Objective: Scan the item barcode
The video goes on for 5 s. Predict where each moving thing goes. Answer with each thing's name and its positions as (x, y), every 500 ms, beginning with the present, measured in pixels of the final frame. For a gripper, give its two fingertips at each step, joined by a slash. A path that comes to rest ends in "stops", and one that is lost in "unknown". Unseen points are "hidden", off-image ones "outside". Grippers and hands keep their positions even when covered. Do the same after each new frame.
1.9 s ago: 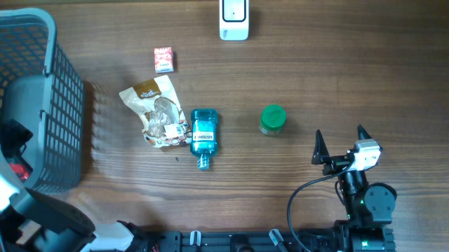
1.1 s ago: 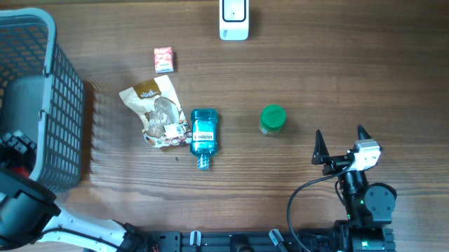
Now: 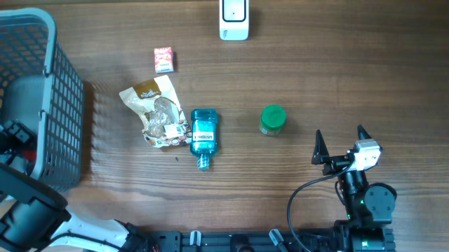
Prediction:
red and black snack packet: (30, 153) (41, 146) (55, 133) (57, 133) (60, 132) (78, 123) (149, 92) (200, 92) (214, 119) stops
blue mouthwash bottle: (203, 137) (203, 137) (203, 137) (203, 137) (203, 137) (203, 137) (203, 137) (199, 143) (192, 150) stops
robot's left gripper: (16, 152)/(33, 135) (36, 150)/(44, 142) (36, 124)/(37, 123) (45, 143)/(64, 119) (49, 131)/(56, 125) (53, 125)/(53, 125) outside (221, 108)/(222, 108) (199, 99)/(229, 100) (132, 117)/(175, 113) (152, 144)/(189, 143)
robot's right gripper: (319, 130)/(357, 126) (319, 130)/(357, 126) (319, 130)/(357, 126) (319, 130)/(357, 126) (319, 130)/(357, 126) (319, 130)/(357, 126) (319, 130)/(357, 126) (319, 130)/(357, 126) (319, 130)/(357, 126) (319, 130)/(357, 126) (313, 132)/(346, 128)

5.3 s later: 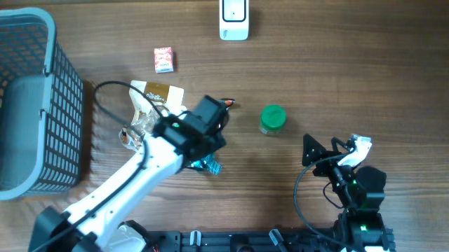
red and black snack packet: (214, 118) (214, 118) (214, 118) (219, 116) (223, 114) stops
blue mouthwash bottle: (192, 150) (192, 150) (192, 150) (199, 149) (206, 147) stops
robot's left gripper: (181, 158)/(212, 139) (203, 172)/(228, 148) (212, 170)/(221, 161) (212, 165)/(218, 159) (201, 148)/(205, 138) (196, 176)/(224, 154) (205, 171)/(234, 151) (110, 138)/(133, 108) (122, 137)/(147, 110) stops
robot's right gripper: (307, 135)/(332, 139) (302, 143)/(326, 150) (302, 142)/(326, 150) (302, 142)/(326, 150) (302, 142)/(326, 150) (304, 141)/(323, 153) (288, 145)/(305, 151) (300, 123)/(328, 125) (263, 119)/(294, 135) (260, 112)/(288, 129) (260, 120)/(282, 131)

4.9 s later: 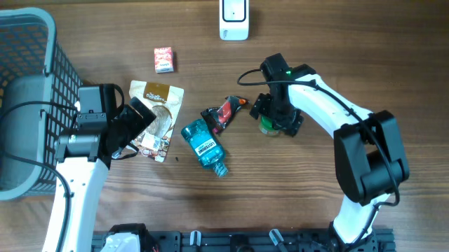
green-lidded jar: (272, 121) (262, 125) (235, 131) (228, 103) (235, 46) (240, 9) (233, 9) (231, 10) (231, 11) hidden hidden
robot's left gripper: (122, 138)/(148, 112) (122, 138)/(148, 112) (122, 138)/(148, 112) (122, 139)/(148, 113) (122, 139)/(148, 113) (122, 135)/(147, 109) (117, 135)/(143, 109) (117, 135)/(143, 109) (117, 135)/(142, 109) (116, 136)/(142, 110) (113, 145)/(140, 119)
robot's right gripper: (258, 118)/(284, 132) (251, 124)/(270, 134) (217, 127)/(230, 144) (210, 107)/(220, 117) (231, 38)/(251, 36) (232, 16)/(253, 10) (224, 6)/outside (223, 10)/(243, 3) (221, 15)/(241, 7) outside (370, 37)/(392, 49)

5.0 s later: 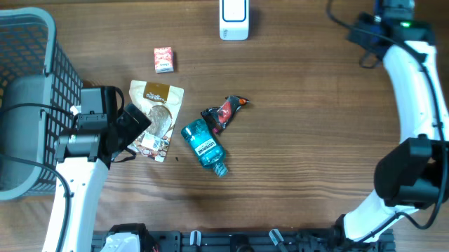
red and black snack packet: (224, 113) (224, 113) (224, 113) (224, 113) (224, 113) (224, 114) (224, 118) (217, 114) (219, 89) (228, 48) (236, 14)
green-lidded jar: hidden (428, 95) (419, 108) stops
robot's left gripper: (113, 145)/(140, 119) (113, 142)/(140, 116) (111, 142)/(138, 116) (111, 141)/(138, 115) (111, 144)/(139, 118) (112, 145)/(140, 120) (113, 148)/(141, 122) (113, 148)/(141, 122) (107, 148)/(135, 123) (107, 155)/(136, 129) (107, 156)/(136, 131)
robot's right gripper: (359, 30)/(382, 41) (418, 93)/(433, 111) (405, 96)/(426, 122) (419, 80)/(446, 112) (229, 96)/(258, 111) (221, 99)/(242, 118) (228, 111)/(240, 121) (223, 109)/(226, 112) (216, 85)/(218, 89) (221, 49)/(221, 50) outside

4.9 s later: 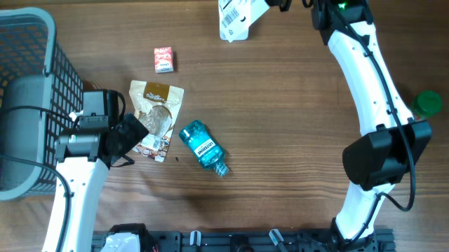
red and black snack packet: (239, 15) (222, 8) (282, 69) (295, 82) hidden hidden hidden hidden hidden (415, 87) (415, 87)
robot's left gripper: (107, 156)/(136, 131) (107, 156)/(136, 131) (107, 155)/(136, 129) (108, 152)/(136, 126) (108, 151)/(136, 125) (108, 151)/(136, 125) (108, 150)/(136, 124) (108, 151)/(136, 125) (115, 153)/(142, 128) (121, 153)/(147, 128) (116, 145)/(144, 121)
robot's right gripper: outside (229, 2)/(229, 4) (298, 59)/(298, 60) (290, 39)/(292, 40) outside outside outside outside (399, 27)/(400, 27) (436, 78)/outside outside/(383, 10)

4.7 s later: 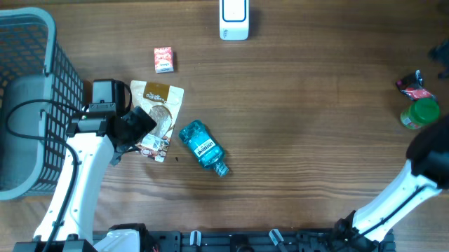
blue mouthwash bottle: (203, 147) (203, 147) (203, 147) (203, 147) (203, 147) (201, 136) (201, 136) (200, 138) (199, 138) (197, 137) (201, 131)
robot's left gripper: (121, 151)/(147, 126) (108, 146)/(138, 125) (107, 135)/(137, 114) (99, 132)/(129, 113) (99, 132)/(130, 113) stops
robot's right gripper: (442, 56)/outside (248, 84)/(283, 77) (214, 180)/(238, 163) (213, 173)/(233, 158) (218, 168)/(226, 162) (210, 145)/(221, 142) (217, 150)/(240, 139) (197, 154)/(221, 134) (199, 155)/(219, 139) (198, 154)/(216, 139) (208, 132)/(226, 129)

